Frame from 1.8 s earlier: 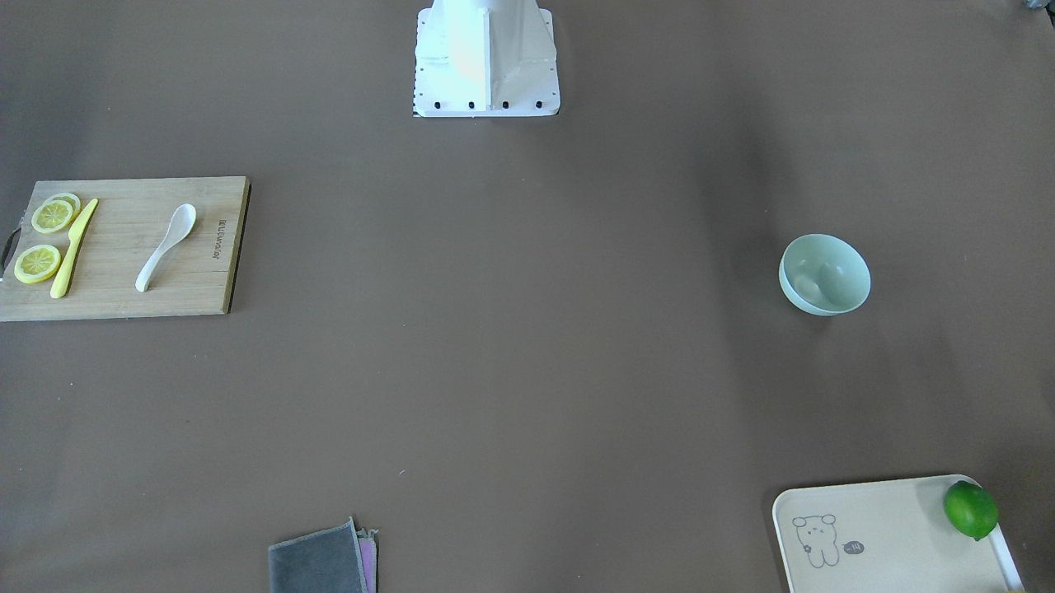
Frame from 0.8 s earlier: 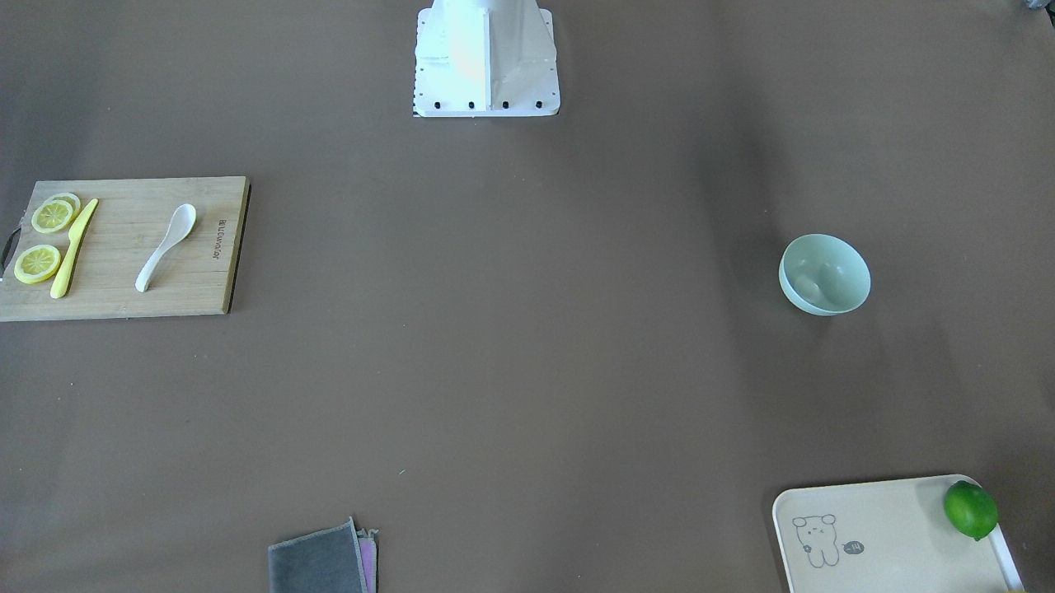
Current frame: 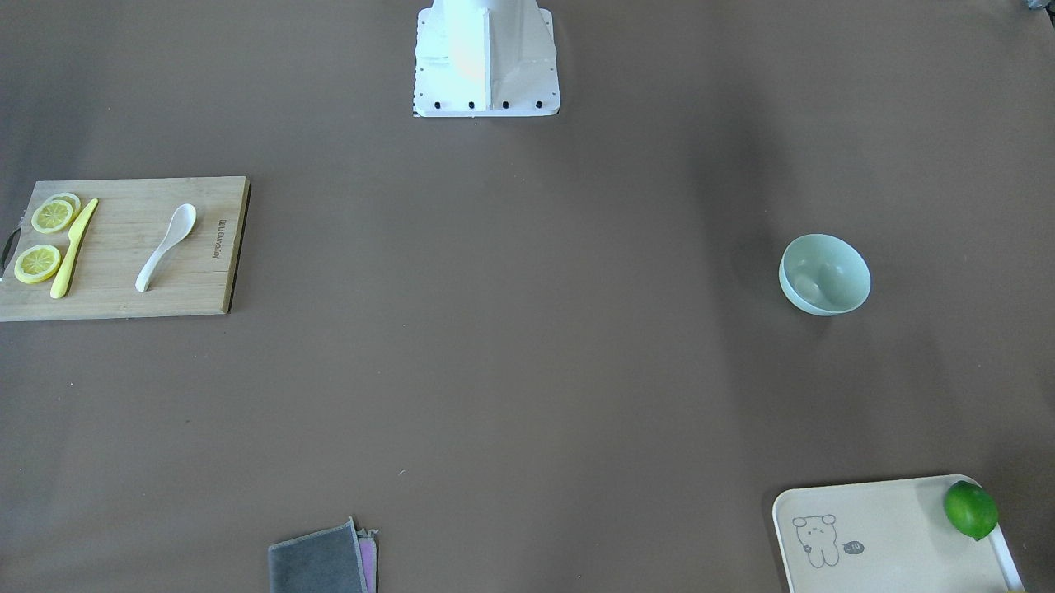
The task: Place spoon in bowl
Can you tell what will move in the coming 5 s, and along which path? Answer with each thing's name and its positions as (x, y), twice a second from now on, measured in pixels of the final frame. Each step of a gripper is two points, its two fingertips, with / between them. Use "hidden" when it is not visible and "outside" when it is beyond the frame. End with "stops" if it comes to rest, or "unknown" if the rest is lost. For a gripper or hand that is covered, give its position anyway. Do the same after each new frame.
pale green bowl: (824, 275) (824, 275) (824, 275) (824, 275) (824, 275) (824, 275) (808, 270) (785, 263) (763, 256) (699, 251) (613, 246)
robot's left gripper: outside outside outside outside/(1029, 181) (966, 246)/(911, 235) (909, 285)/(858, 275) (882, 295)/(846, 288) (848, 291)/(841, 289) (824, 277)/(822, 277) (687, 250)/(684, 250) (558, 236)/(555, 236)
robot's right gripper: outside outside outside outside outside outside outside outside outside outside (118, 224)/(59, 223)

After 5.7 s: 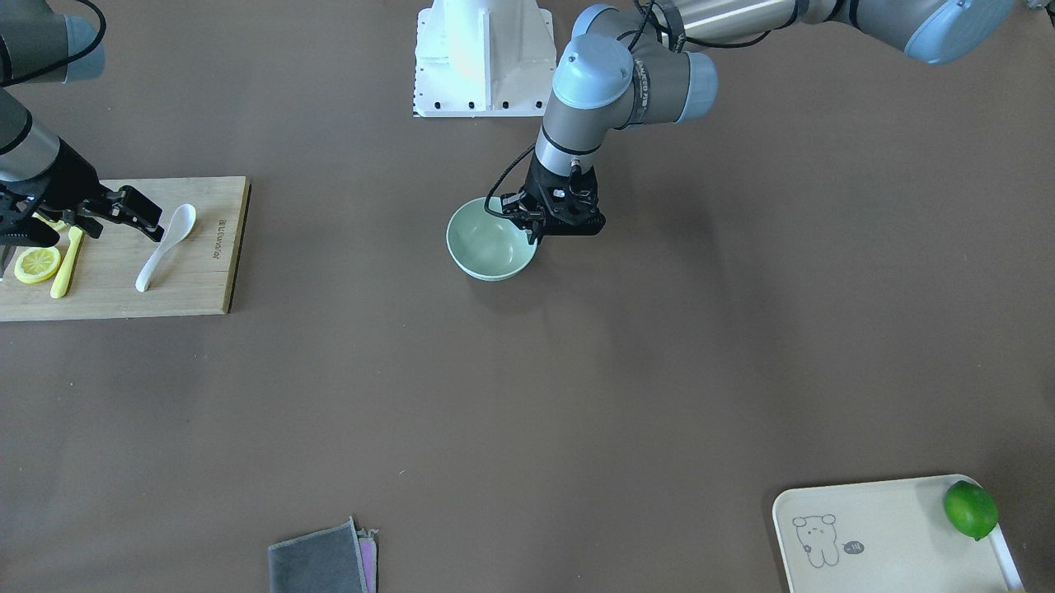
white spoon: (168, 244) (168, 244) (168, 244) (168, 244) (173, 244) (223, 247) (272, 249) (364, 247) (462, 244) (478, 254) (481, 255)
robot's left gripper: (536, 241)/(534, 241) (537, 243)/(535, 243) (535, 242)/(533, 242) (535, 241)/(532, 241) (543, 240)/(523, 240) (544, 238)/(521, 238) (584, 222)/(560, 220) (690, 222)/(663, 217) (745, 236)/(717, 229) (748, 239)/(718, 231) (767, 244)/(736, 236)
robot's right gripper: (161, 237)/(104, 234) (173, 249)/(119, 241) (178, 253)/(127, 244) (182, 255)/(134, 245) (180, 257)/(141, 248) (174, 258)/(165, 256) (236, 267)/(227, 265) (384, 251)/(375, 248) (466, 261)/(457, 257) (475, 269)/(453, 260) (433, 261)/(379, 241)

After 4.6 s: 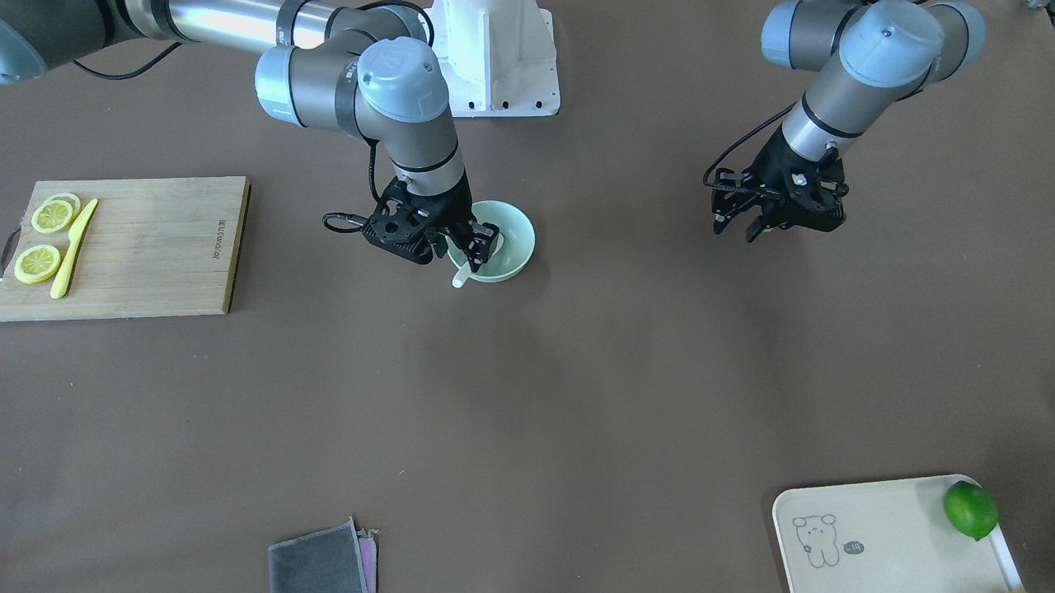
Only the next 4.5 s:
robot's left gripper: (748, 239)/(718, 231) (781, 246)/(750, 239) (957, 248)/(916, 239) outside/(1048, 184) outside stops
robot's right gripper: (478, 268)/(450, 257) (403, 256)/(348, 239) (186, 234)/(122, 229) outside outside outside stops

